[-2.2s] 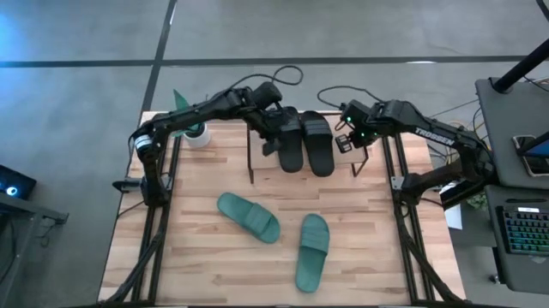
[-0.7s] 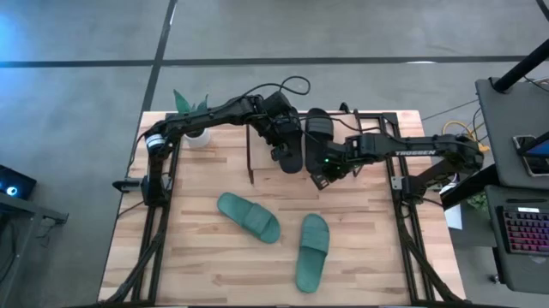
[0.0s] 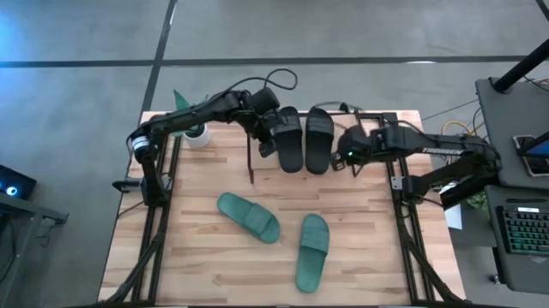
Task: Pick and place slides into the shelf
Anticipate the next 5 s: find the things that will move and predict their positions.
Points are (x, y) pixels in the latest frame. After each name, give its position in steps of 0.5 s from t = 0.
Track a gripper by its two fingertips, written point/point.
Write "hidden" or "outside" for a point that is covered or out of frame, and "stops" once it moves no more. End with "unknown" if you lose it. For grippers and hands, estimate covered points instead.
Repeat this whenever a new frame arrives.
robot's left gripper: (273, 137)/(276, 144) (264, 121)/(268, 128) (268, 124)/(273, 130) (271, 127)/(275, 133) (272, 127)/(276, 133) (273, 133)/(277, 139) (288, 140)/(291, 148) (285, 146)/(288, 153) stops
robot's right gripper: (342, 157)/(342, 157) (342, 138)/(342, 138) (333, 133)/(333, 133) (333, 132)/(333, 132) (338, 129)/(338, 129) (341, 138)/(341, 138) (325, 140)/(325, 140) (322, 138)/(322, 138) (323, 135)/(323, 135) (321, 137)/(321, 137) (326, 167)/(326, 167)

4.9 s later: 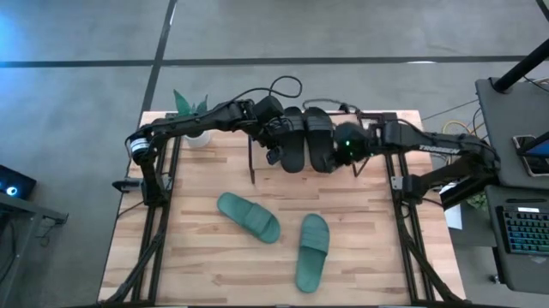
robot's left gripper: (284, 145)/(287, 152) (283, 146)/(286, 153) (283, 146)/(286, 153) (283, 146)/(286, 153) (287, 143)/(290, 150) (294, 150)/(296, 158) (291, 152)/(293, 159) (277, 163)/(279, 171) (253, 179)/(255, 187) (239, 191)/(240, 197) (239, 194)/(240, 201)
robot's right gripper: (326, 160)/(326, 160) (327, 177)/(327, 177) (324, 172)/(324, 172) (319, 171)/(319, 171) (318, 185)/(318, 185) (319, 193)/(319, 193) (320, 195)/(320, 195) (322, 200)/(322, 200) (321, 211)/(321, 211) (321, 237)/(322, 237) (315, 263)/(321, 256)

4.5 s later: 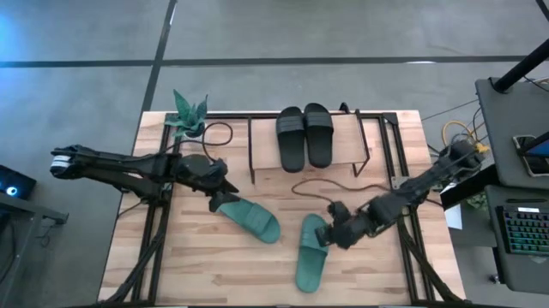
green slide sandal: (312, 252) (312, 252) (312, 252) (312, 252) (311, 252) (311, 242) (312, 231) (317, 218) (321, 209) stops
robot's left gripper: (239, 191)/(240, 197) (239, 194)/(240, 201) (239, 195)/(240, 202) (240, 195)/(240, 202) (239, 196)/(240, 203) (239, 196)/(239, 203) (240, 196)/(240, 203) (240, 196)/(240, 203) (240, 196)/(240, 202) (239, 197)/(240, 203) (237, 204)/(239, 209)
robot's right gripper: (321, 237)/(322, 237) (315, 263)/(321, 256) (321, 256)/(326, 248) (319, 257)/(323, 248) (314, 256)/(316, 245) (317, 243)/(320, 236) (318, 211)/(318, 210) (326, 195)/(326, 194) (326, 200)/(329, 196) (318, 213)/(323, 206) (316, 206)/(326, 204)

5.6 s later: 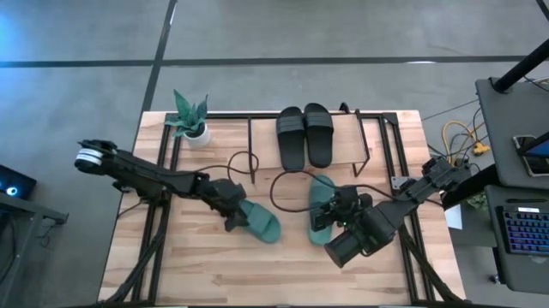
green slide sandal: (250, 217) (259, 220) (267, 222) (267, 222) (268, 222) (276, 225) (279, 225) (280, 226) stops
robot's left gripper: (249, 218)/(251, 224) (261, 223)/(263, 228) (266, 231)/(266, 236) (242, 211)/(244, 219) (241, 207)/(242, 212) (256, 226)/(257, 231) (274, 233)/(274, 237) (279, 229)/(279, 234) (250, 224)/(250, 229) (256, 228)/(256, 233) (264, 237)/(264, 239)

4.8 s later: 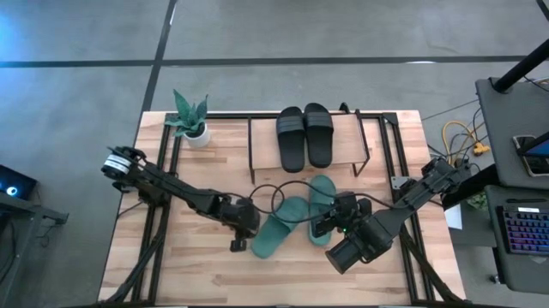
green slide sandal: (280, 226) (288, 220) (293, 217) (293, 216) (293, 216) (293, 216) (293, 216) (293, 216) (293, 216) (296, 204) (297, 192)
robot's left gripper: (258, 232)/(258, 236) (273, 239)/(273, 239) (282, 228)/(282, 229) (285, 227)/(285, 227) (262, 236)/(262, 236) (249, 230)/(249, 230) (237, 238)/(237, 238) (224, 237)/(224, 238) (212, 230)/(212, 230) (208, 228)/(208, 228) (207, 229)/(207, 229)
robot's right gripper: (320, 207)/(330, 204) (320, 207)/(330, 204) (318, 208)/(329, 205) (318, 209)/(328, 206) (314, 235)/(324, 231) (310, 259)/(319, 253) (308, 272)/(314, 269) (293, 268)/(294, 268) (283, 253)/(283, 253) (288, 236)/(288, 236) (293, 222)/(293, 222)

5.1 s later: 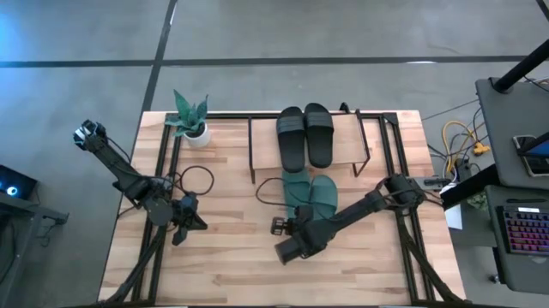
green slide sandal: (323, 210) (323, 210) (323, 210) (323, 205) (323, 192) (323, 184) (323, 183) (323, 182) stops
robot's right gripper: (290, 222)/(291, 222) (300, 250)/(301, 250) (311, 250)/(311, 250) (320, 248)/(320, 248) (326, 227)/(326, 227) (325, 213)/(325, 213) (312, 231)/(312, 231) (305, 218)/(305, 218) (310, 203)/(310, 203) (306, 223)/(306, 223) (329, 228)/(330, 228)

